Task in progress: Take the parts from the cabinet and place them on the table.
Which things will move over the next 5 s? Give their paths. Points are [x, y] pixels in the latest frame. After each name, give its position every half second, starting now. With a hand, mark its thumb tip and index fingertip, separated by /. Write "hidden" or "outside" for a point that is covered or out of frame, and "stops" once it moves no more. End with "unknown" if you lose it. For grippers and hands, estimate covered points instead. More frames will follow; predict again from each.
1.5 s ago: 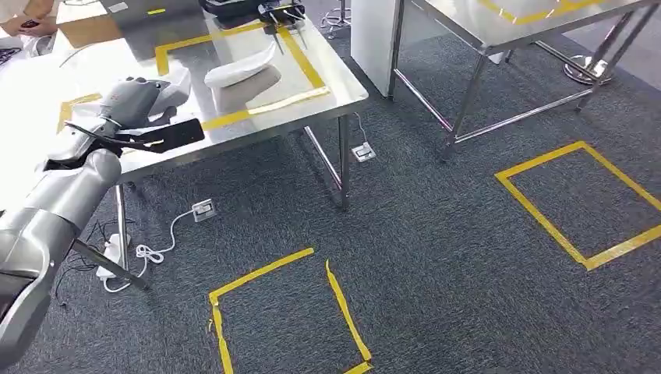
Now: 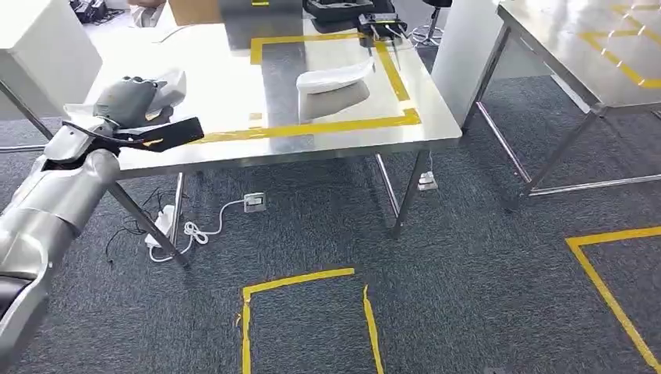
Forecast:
white plastic part: [130, 99] [137, 101] [142, 102] [146, 104] [151, 109] [167, 137] [174, 143] [198, 162] [219, 177] [210, 170] [198, 186]
left robot hand: [169, 107]/[165, 83] [174, 112]/[170, 87] [179, 114]/[176, 89] [183, 116]/[180, 92] [186, 122]/[184, 99] [199, 152]/[198, 130] [205, 158]/[205, 136] [219, 168]/[219, 128] [232, 167]/[228, 115] [228, 154]/[220, 100] [234, 153]/[226, 99]

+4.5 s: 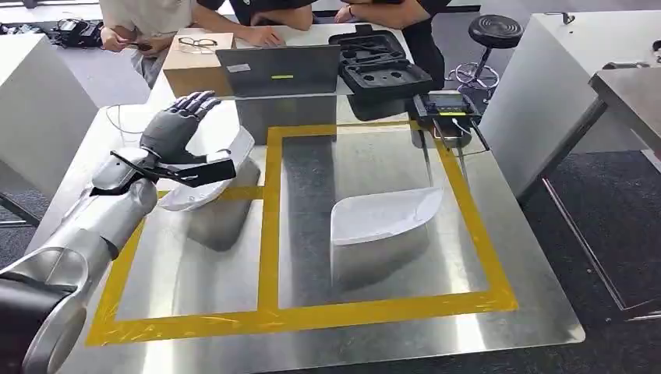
white plastic part: [210, 170] [198, 186] [209, 173] [212, 156] [219, 133] [223, 111] [226, 90] [229, 70] [229, 54] [231, 38] [233, 28]
left robot hand: [228, 154]/[220, 100] [234, 153]/[226, 99] [234, 147]/[225, 95] [233, 146]/[224, 93] [222, 146]/[213, 92] [218, 145]/[209, 90] [232, 138]/[224, 84] [248, 132]/[242, 76] [257, 129]/[253, 71] [260, 130]/[256, 71] [262, 130]/[258, 71]

